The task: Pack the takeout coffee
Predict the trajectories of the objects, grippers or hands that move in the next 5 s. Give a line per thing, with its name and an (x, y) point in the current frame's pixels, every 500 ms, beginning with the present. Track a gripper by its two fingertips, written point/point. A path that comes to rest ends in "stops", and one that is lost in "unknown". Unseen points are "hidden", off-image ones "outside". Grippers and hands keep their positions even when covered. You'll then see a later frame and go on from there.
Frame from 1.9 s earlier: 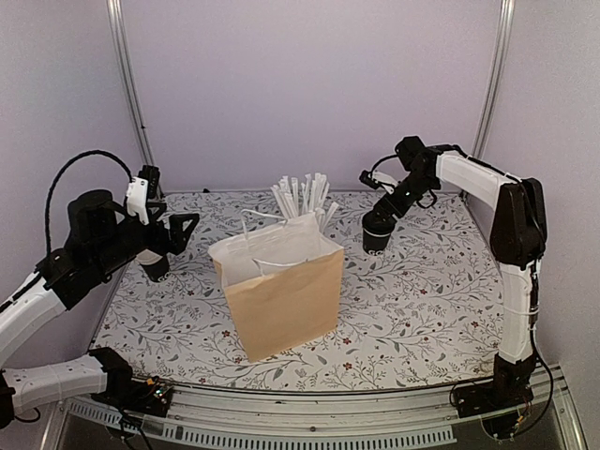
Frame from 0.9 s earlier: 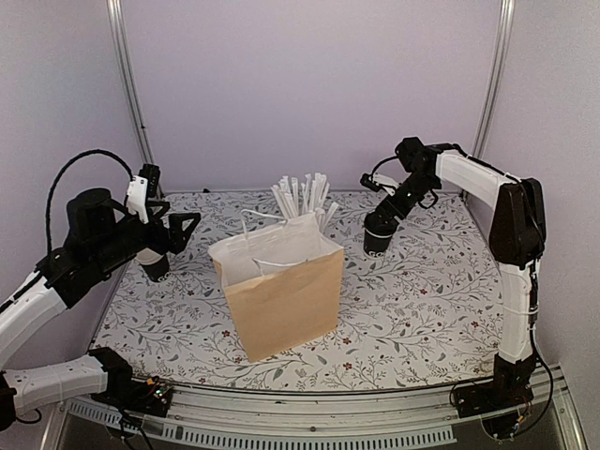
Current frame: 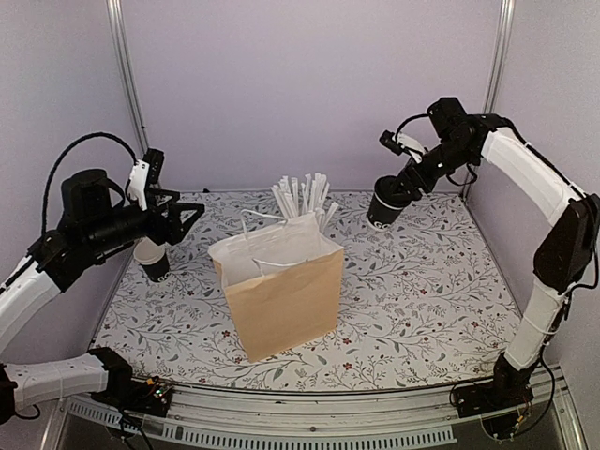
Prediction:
black lidded coffee cup: (388, 202) (360, 160) (315, 213) (297, 234) (290, 253) (305, 280) (320, 308) (331, 322) (340, 326) (330, 320) (324, 309)
brown paper bag: (279, 286) (279, 286) (279, 286) (279, 286) (283, 289) (297, 307) (312, 325) (322, 336) (328, 337) (325, 335) (319, 332)
robot's left gripper: (179, 196)/(203, 208) (203, 201)/(218, 218) (213, 214)/(230, 225) (202, 219)/(226, 224) (219, 253)/(240, 259) (240, 267)/(259, 277) (256, 249)/(275, 261) (269, 258)/(287, 269) (277, 274)/(295, 284) (280, 276)/(296, 286) (240, 195)/(256, 220)
robot's right gripper: (389, 196)/(399, 182) (383, 160)/(381, 133) (342, 214)/(331, 178) (320, 238)/(312, 201) (299, 259)/(291, 224) (311, 298)/(294, 262) (349, 339)/(327, 306) (359, 335)/(338, 301) (363, 341)/(343, 310) (347, 333)/(329, 302) (343, 325)/(326, 291)

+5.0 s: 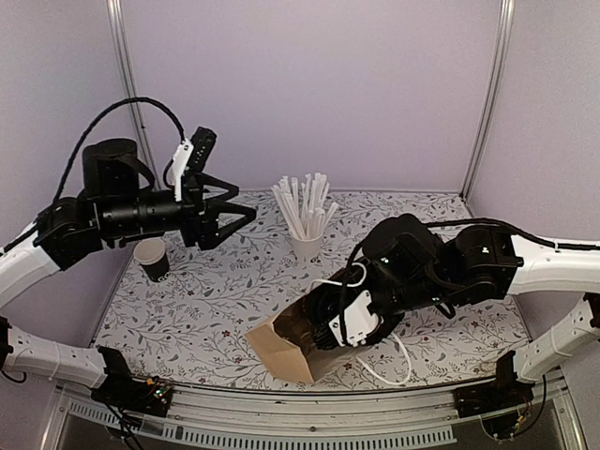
black lidded coffee cup: (324, 309) (323, 302) (333, 304) (344, 307) (359, 318) (371, 330) (375, 335) (378, 340) (383, 344) (386, 342) (384, 335)
brown paper bag: (319, 333) (316, 324) (325, 313) (335, 307) (350, 318) (363, 334) (373, 347) (380, 353) (386, 358) (388, 355) (388, 347)
robot's left gripper: (241, 194)/(258, 217) (294, 260)/(307, 296) (306, 257)/(313, 269) (321, 262)/(321, 263) (340, 277)/(340, 278) (335, 249)/(338, 277) (320, 246)/(330, 261) (326, 267)/(337, 280) (328, 282)/(339, 293) (311, 211)/(326, 229) (313, 243)/(330, 264)
robot's right gripper: (344, 326)/(326, 291) (336, 318)/(320, 282) (343, 324)/(327, 288) (363, 329)/(344, 293) (382, 336)/(360, 300) (392, 339)/(373, 303) (397, 351)/(378, 317) (402, 360)/(383, 328) (408, 363)/(389, 333) (392, 340)/(380, 305) (377, 328)/(370, 291)

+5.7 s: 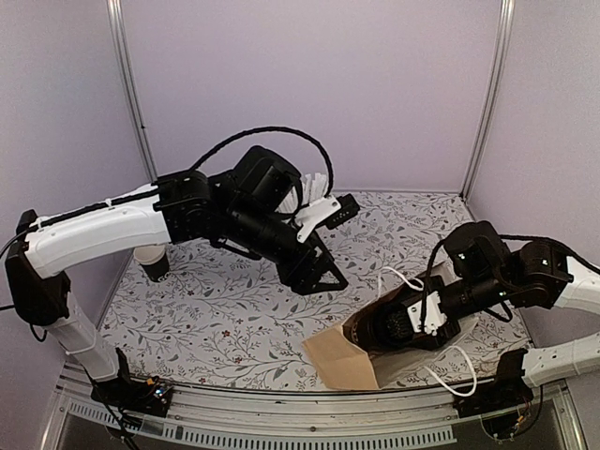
black lidded coffee cup: (382, 326) (382, 329) (371, 312) (372, 312) (386, 327) (386, 316) (390, 314) (400, 316) (403, 323) stops
brown paper bag: (387, 335) (390, 336) (378, 316) (380, 314) (394, 326) (396, 318) (400, 316) (407, 322) (409, 328) (409, 330) (406, 333)
robot's left gripper: (332, 264)/(345, 287) (331, 253)/(347, 275) (339, 263)/(357, 288) (344, 287)/(345, 288) (363, 304)/(363, 304) (365, 299)/(365, 299) (373, 297)/(373, 298) (378, 305)/(378, 305) (386, 306)/(387, 310) (384, 290)/(387, 323) (352, 244)/(355, 270)
robot's right gripper: (399, 343)/(387, 307) (403, 342)/(391, 308) (383, 326)/(374, 291) (387, 328)/(378, 293) (402, 344)/(391, 310) (405, 332)/(396, 297) (408, 327)/(397, 292) (419, 333)/(409, 300) (419, 345)/(409, 313) stops

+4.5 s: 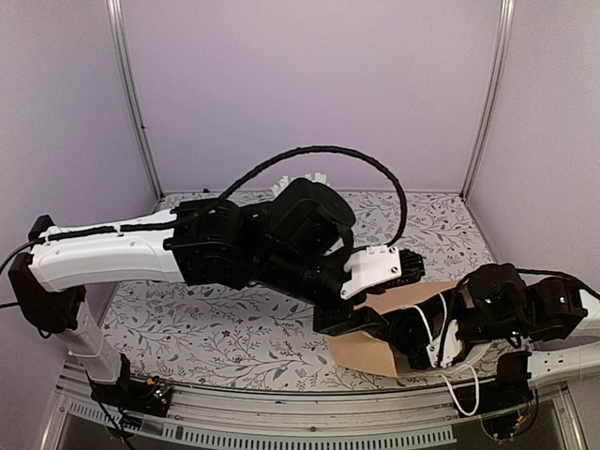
black lidded coffee cup: (406, 328) (402, 327) (402, 318) (401, 311) (390, 312) (381, 323) (373, 327) (365, 325) (363, 332) (360, 331) (352, 333)
brown paper bag: (409, 330) (406, 333) (409, 325) (411, 318) (406, 316) (395, 326) (386, 327) (379, 328) (375, 333) (372, 331) (364, 327)
robot's left gripper: (380, 290)/(383, 322) (354, 243)/(357, 270) (351, 235)/(360, 247) (358, 236)/(365, 246) (353, 263)/(359, 271) (359, 287)/(363, 296) (330, 285)/(337, 295) (287, 307)/(298, 315) (272, 325)/(283, 333) (288, 321)/(299, 329) (288, 323)/(297, 331)
robot's right gripper: (419, 347)/(408, 315) (418, 343)/(408, 312) (419, 334)/(411, 302) (415, 327)/(408, 293) (406, 331)/(399, 296) (398, 341)/(389, 307) (392, 344)/(382, 311) (386, 343)/(375, 310) (381, 347)/(370, 313) (364, 351)/(354, 316) (361, 350)/(351, 316)

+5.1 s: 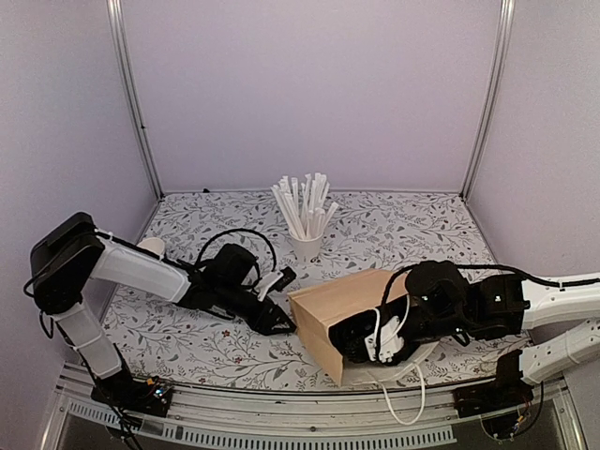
black lidded coffee cup: (349, 334) (341, 327) (339, 325) (341, 328) (338, 326) (337, 324) (337, 325) (336, 325) (335, 324) stops
brown paper bag: (362, 326) (359, 323) (357, 322) (357, 320) (357, 319) (351, 317) (345, 317) (342, 315) (341, 309) (341, 304) (340, 302)
robot's left gripper: (285, 320)/(294, 328) (269, 272)/(281, 277) (287, 285)/(297, 289) (293, 286)/(303, 290) (296, 292)/(304, 295) (298, 300)/(304, 303) (303, 314)/(308, 317) (304, 319)/(310, 321) (292, 304)/(303, 305) (287, 298)/(300, 299) (286, 297)/(299, 297)
robot's right gripper: (362, 351)/(352, 317) (361, 344)/(352, 311) (351, 336)/(343, 302) (344, 334)/(336, 301) (339, 333)/(330, 300) (329, 332)/(319, 298) (328, 340)/(319, 306) (330, 347)/(320, 314) (330, 334)/(323, 303) stops

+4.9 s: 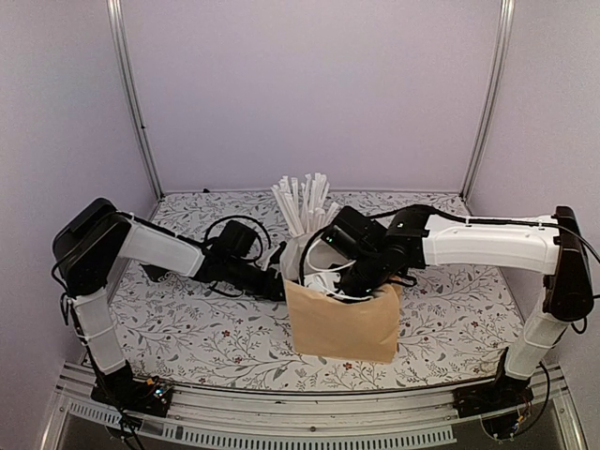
black lidded coffee cup: (335, 321) (335, 320) (335, 319) (337, 318) (338, 318) (342, 326) (344, 333) (349, 332) (336, 327) (320, 314) (318, 301)
brown paper bag: (340, 302) (340, 300) (340, 298) (347, 299) (345, 298) (349, 302) (352, 307) (359, 307) (352, 306) (338, 296) (335, 284)
robot's left gripper: (287, 296)/(299, 297) (281, 292)/(293, 293) (278, 281)/(293, 283) (271, 282)/(287, 285) (270, 275)/(287, 279) (277, 235)/(291, 243) (293, 244)/(304, 257) (321, 263)/(322, 264) (311, 264)/(311, 264) (304, 249)/(304, 249) (298, 240)/(298, 241)
robot's right gripper: (330, 336)/(325, 307) (331, 334)/(325, 306) (334, 328)/(329, 300) (349, 330)/(339, 291) (345, 320)/(334, 278) (346, 320)/(332, 276) (351, 332)/(333, 288) (349, 328)/(328, 282) (344, 314)/(319, 264) (343, 295)/(321, 241) (337, 303)/(312, 248)

